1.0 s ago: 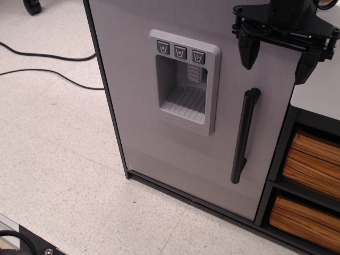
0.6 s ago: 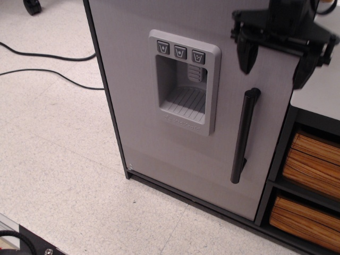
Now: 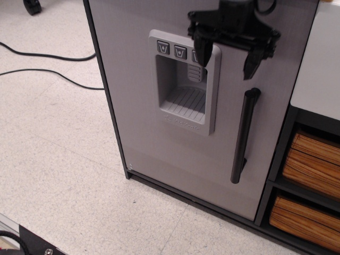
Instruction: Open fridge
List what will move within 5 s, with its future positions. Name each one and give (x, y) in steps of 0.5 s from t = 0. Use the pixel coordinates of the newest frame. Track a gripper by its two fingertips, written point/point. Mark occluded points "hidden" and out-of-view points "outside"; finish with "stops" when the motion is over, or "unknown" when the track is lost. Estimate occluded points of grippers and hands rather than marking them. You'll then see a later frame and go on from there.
silver toy fridge door: (198, 98) (198, 98) (198, 98) (197, 99) (194, 104) (185, 115) (185, 115) (187, 113) (189, 110) (189, 110) (185, 115)
black robot gripper: (203, 66)/(246, 80) (215, 83)/(256, 96) (226, 99)/(266, 112) (236, 109)/(254, 115) (227, 120)/(240, 126) (186, 109)/(199, 114) (149, 114)/(168, 123) (222, 155)/(258, 177) (282, 172)/(325, 198) (293, 144)/(332, 163) (255, 114)/(292, 130)

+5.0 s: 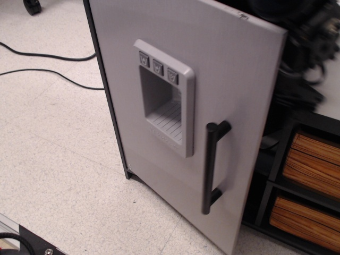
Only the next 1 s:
silver toy fridge door: (185, 115) (149, 125) (113, 135)
black robot gripper: (255, 114)/(292, 130) (189, 111)/(226, 128) (122, 108)/(159, 126)

